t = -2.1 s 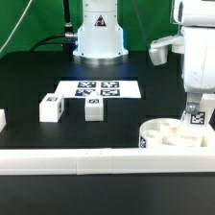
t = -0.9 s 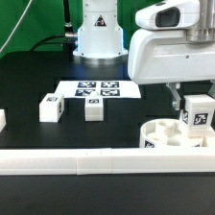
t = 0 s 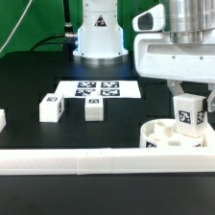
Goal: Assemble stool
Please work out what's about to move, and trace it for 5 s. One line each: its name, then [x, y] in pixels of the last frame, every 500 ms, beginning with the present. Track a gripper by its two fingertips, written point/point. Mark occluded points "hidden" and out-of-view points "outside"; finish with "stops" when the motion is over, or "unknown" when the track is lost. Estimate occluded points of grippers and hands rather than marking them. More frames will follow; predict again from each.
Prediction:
gripper: [186, 107]/[206, 110] [192, 106]/[206, 110] [200, 107]/[201, 113] [203, 101]/[202, 112] [196, 96]/[208, 103] [193, 89]/outside [189, 90]/outside [189, 90]/outside [192, 95]/outside [192, 101]/[213, 90] [181, 113]/[202, 101]

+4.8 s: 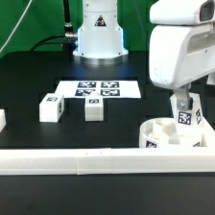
white round stool seat: [171, 138] [171, 138] [169, 138] [170, 138] [171, 138] [172, 139] [172, 139] [171, 137] [169, 134] [167, 132] [167, 133]
white stool leg: [187, 115] [187, 115] [185, 115] [189, 115] [193, 116] [194, 116] [196, 117] [197, 117] [197, 119] [194, 117] [193, 117]
gripper: [187, 108]/[208, 97] [180, 114]/[202, 102] [185, 111]/[197, 105] [183, 110]/[202, 106] [183, 109]/[206, 108] [183, 108]/[205, 110] [188, 106]/[203, 111] [192, 105]/[201, 112] [197, 107]/[193, 113] [203, 106]/[191, 114] [186, 84]/[173, 91]

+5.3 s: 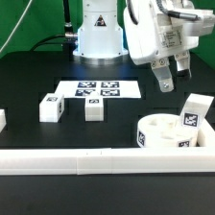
gripper: [183, 82]/[170, 89] [171, 81]/[160, 87] [138, 79]/[128, 83] [131, 80]/[143, 86] [123, 82]/[149, 85] [106, 83]/[145, 82] [93, 91]/[134, 89] [87, 96]/[127, 94] [63, 104]/[100, 104] [71, 105]/[107, 103] [71, 102]/[106, 104]

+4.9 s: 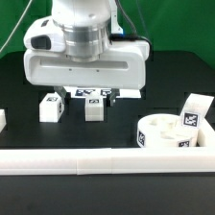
white stool leg: [94, 107] [94, 107] [94, 107] [94, 107] hidden hidden hidden hidden [99, 100] [103, 90] [106, 86]
gripper: [70, 103]/[105, 105] [72, 101]/[106, 102] [71, 100]/[105, 101] [75, 104]/[108, 103] [80, 108]/[113, 107] [83, 112]/[109, 111] [87, 111]/[104, 111] [91, 91]/[109, 90] [89, 102]/[108, 101] [93, 91]/[113, 89] [95, 81]/[117, 80]

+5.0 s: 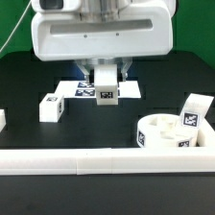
white stool leg: [106, 86] [110, 89] [115, 93] [144, 93] [145, 96] [148, 96] [154, 99] [152, 102] [150, 106] stops
gripper: [95, 81]/[117, 80] [93, 82]/[115, 82] [105, 81]/[127, 82] [133, 83]/[155, 82] [134, 84]/[156, 84] [137, 85]/[159, 85] [143, 89]/[165, 89] [141, 95]/[162, 94] [140, 97]/[161, 97] [131, 93]/[172, 93] [127, 78]/[170, 77]

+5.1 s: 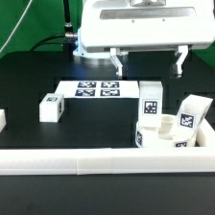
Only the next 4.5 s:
white stool leg: [191, 118] [191, 118] [191, 118] [191, 118] [191, 118] [192, 118] [194, 118] [195, 118] [195, 118] [193, 110]
white stool leg: [150, 106] [150, 106] [150, 106] [150, 106] [150, 106] [150, 106] [153, 107] [157, 108] [160, 109] [163, 110]
gripper: [127, 78]/[170, 77] [130, 88]/[172, 85] [123, 94]/[164, 90] [124, 97]/[165, 94] [137, 98]/[162, 96] [139, 97]/[161, 96] [141, 96]/[160, 99] [146, 96]/[158, 100] [152, 96]/[156, 101] [162, 97]/[156, 103]

